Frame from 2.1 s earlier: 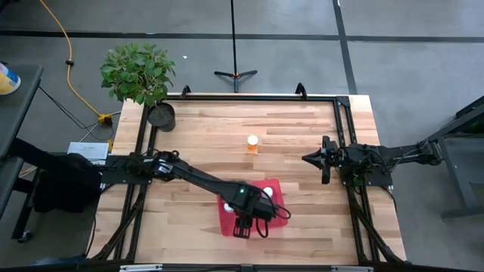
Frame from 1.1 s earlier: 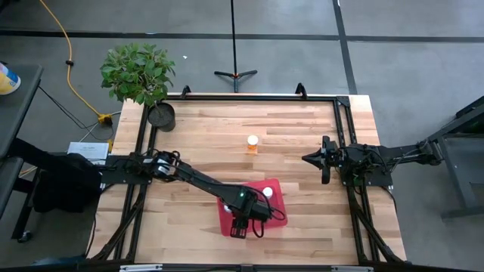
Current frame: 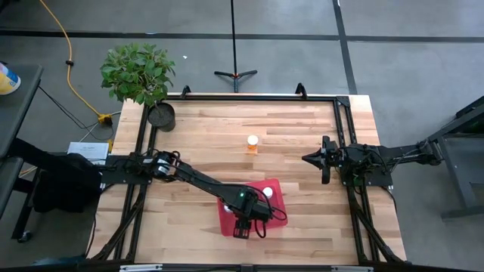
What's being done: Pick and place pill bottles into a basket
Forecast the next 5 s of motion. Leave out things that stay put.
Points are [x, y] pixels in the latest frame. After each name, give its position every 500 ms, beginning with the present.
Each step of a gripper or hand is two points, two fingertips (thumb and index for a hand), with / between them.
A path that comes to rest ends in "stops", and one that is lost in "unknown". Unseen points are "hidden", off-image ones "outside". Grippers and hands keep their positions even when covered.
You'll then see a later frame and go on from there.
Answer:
robot's left gripper: [247, 212]/[246, 225] [247, 210]/[245, 226] [244, 210]/[242, 228] [247, 203]/[245, 221] [259, 175]/[260, 188] [257, 151]/[257, 155] [214, 141]/[214, 144] [185, 137]/[185, 138] [188, 148]/[188, 149] [190, 153]/[190, 154] [190, 154]/[190, 155]
robot's right gripper: [302, 158]/[302, 158] [302, 158]/[302, 158] [302, 158]/[302, 158] [302, 158]/[302, 158] [301, 158]/[301, 158] [301, 159]/[301, 159] [301, 158]/[301, 158] [301, 156]/[301, 156] [301, 153]/[301, 153] [301, 150]/[302, 149] [306, 138]/[309, 131]

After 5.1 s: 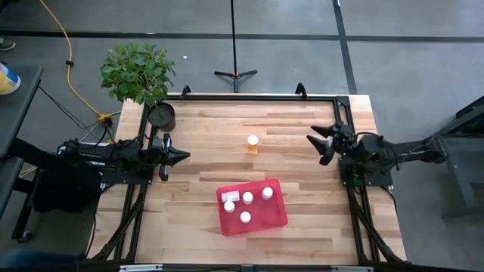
robot's right gripper: [307, 136]/[310, 127] [295, 131]/[300, 121] [272, 129]/[276, 119] [255, 132]/[256, 121] [249, 140]/[250, 130] [251, 147]/[250, 134] [251, 146]/[250, 133] [251, 149]/[250, 136] stops

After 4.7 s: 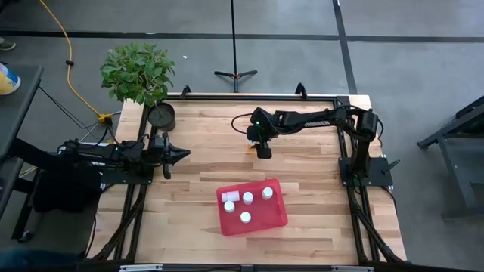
orange pill bottle with white cap: [253, 144] [253, 142] [248, 149] [253, 166] [259, 191] [260, 202] hidden hidden hidden hidden hidden
red plastic container: hidden hidden hidden hidden hidden hidden hidden hidden hidden [479, 199] [453, 126]
robot's right gripper: [251, 147]/[250, 138] [251, 146]/[251, 137] [248, 153]/[246, 145] [256, 169]/[253, 159] [259, 196]/[256, 186] [261, 209]/[258, 199] [259, 214]/[256, 204] stops

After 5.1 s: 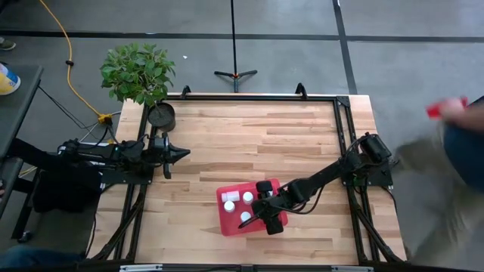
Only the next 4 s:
red plastic container: [447, 108] [451, 38] [442, 19] [431, 2] hidden hidden hidden hidden hidden
human hand: [446, 103]/[439, 111] [448, 36]/[439, 36] [446, 14]/[439, 16] outside outside outside outside outside outside
robot's right gripper: [258, 217]/[255, 207] [258, 212]/[255, 199] [252, 156]/[253, 149] [293, 141]/[293, 140] [301, 148]/[301, 148] [301, 154]/[301, 154] [301, 153]/[301, 153] [301, 152]/[301, 152] [301, 148]/[301, 148]

